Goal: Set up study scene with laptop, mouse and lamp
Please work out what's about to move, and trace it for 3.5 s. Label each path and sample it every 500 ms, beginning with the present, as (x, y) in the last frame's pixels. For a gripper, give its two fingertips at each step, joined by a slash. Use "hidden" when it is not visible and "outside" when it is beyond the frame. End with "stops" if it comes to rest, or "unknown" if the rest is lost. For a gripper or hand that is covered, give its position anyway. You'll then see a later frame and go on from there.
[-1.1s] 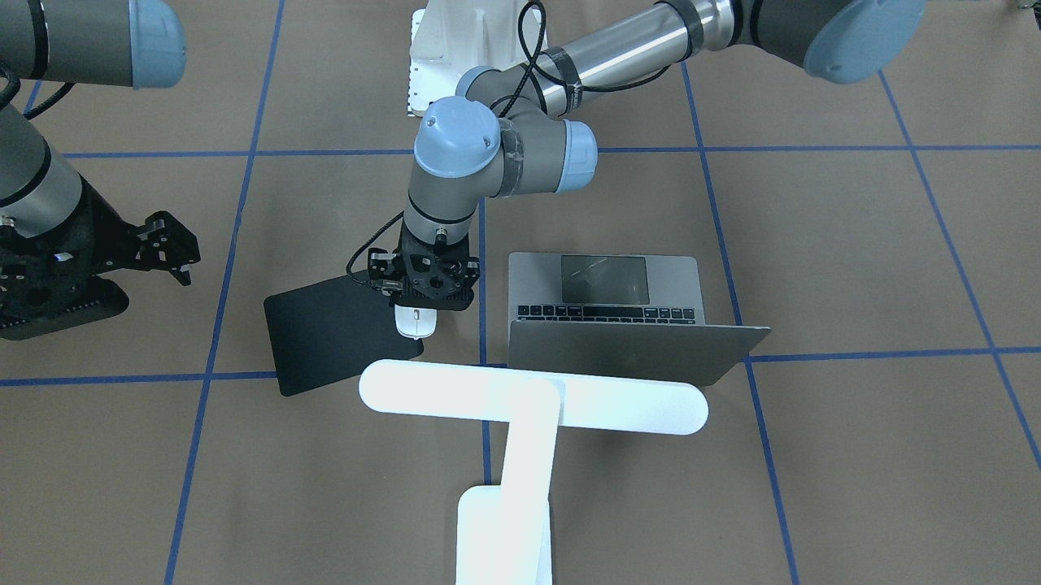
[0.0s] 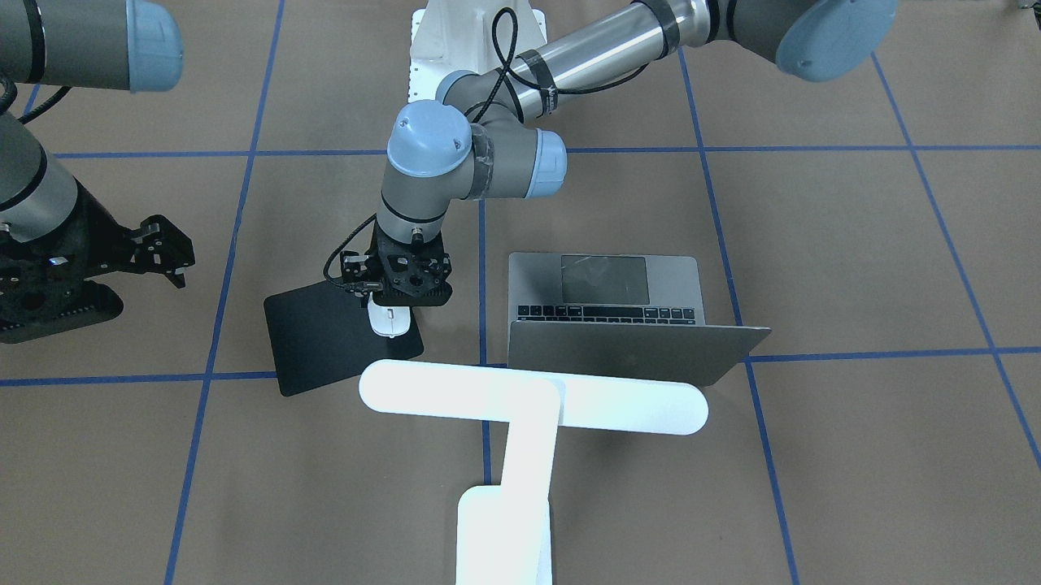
robot's left gripper: (410, 301)/(370, 301) (410, 302)/(367, 302) (418, 298)/(358, 296) (479, 253)/(418, 244) (658, 225)/(594, 207) (904, 247)/(833, 226) outside outside
robot's right gripper: (181, 279)/(92, 300) (180, 279)/(92, 301) (179, 278)/(89, 300) (170, 273)/(78, 297) (109, 290)/(12, 310) outside outside outside

